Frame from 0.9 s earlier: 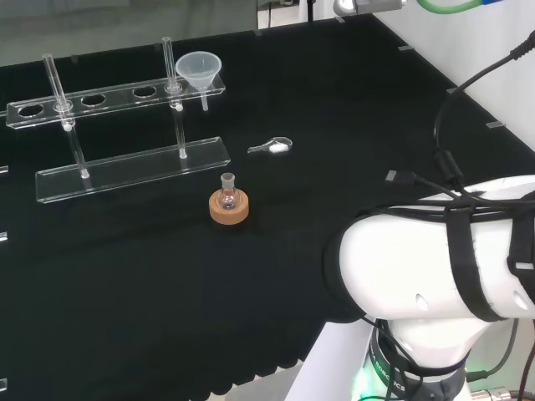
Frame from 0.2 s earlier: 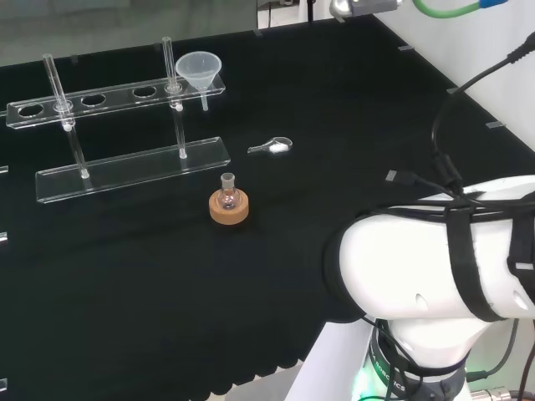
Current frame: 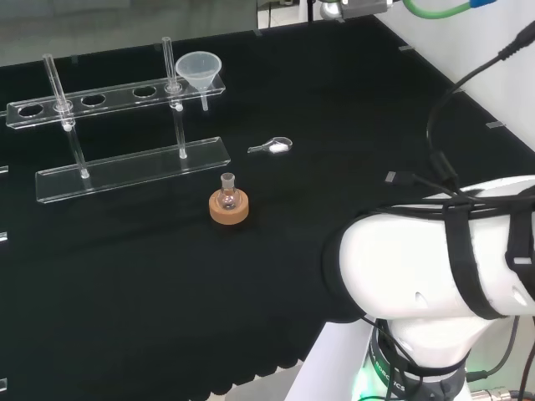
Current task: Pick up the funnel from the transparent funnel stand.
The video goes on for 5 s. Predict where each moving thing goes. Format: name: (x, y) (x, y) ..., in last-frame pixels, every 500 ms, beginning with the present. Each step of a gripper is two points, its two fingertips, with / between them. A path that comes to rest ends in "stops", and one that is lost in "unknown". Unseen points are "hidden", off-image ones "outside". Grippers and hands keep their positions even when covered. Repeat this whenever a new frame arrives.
robot gripper: outside outside outside outside (189, 33)/(202, 0) (181, 63)/(189, 13) (186, 79)/(191, 31) (184, 84)/(187, 36) (183, 90)/(182, 41) (185, 93)/(182, 43) (188, 92)/(185, 45)

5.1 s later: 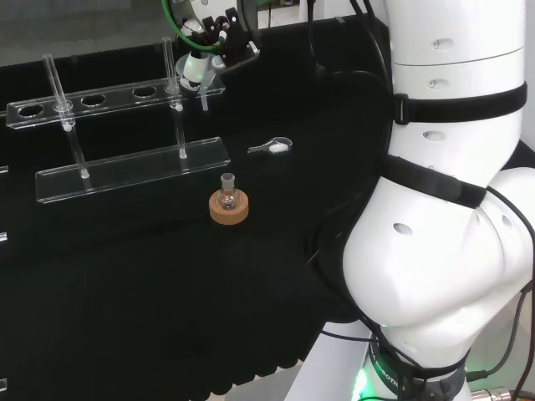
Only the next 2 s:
translucent plastic funnel: (199, 72) (199, 72) (197, 58) (195, 44) (194, 33)
robot gripper: (188, 92)/(186, 45) (191, 90)/(189, 54) (190, 78)/(187, 42) (188, 65)/(186, 30) (186, 55)/(185, 20)

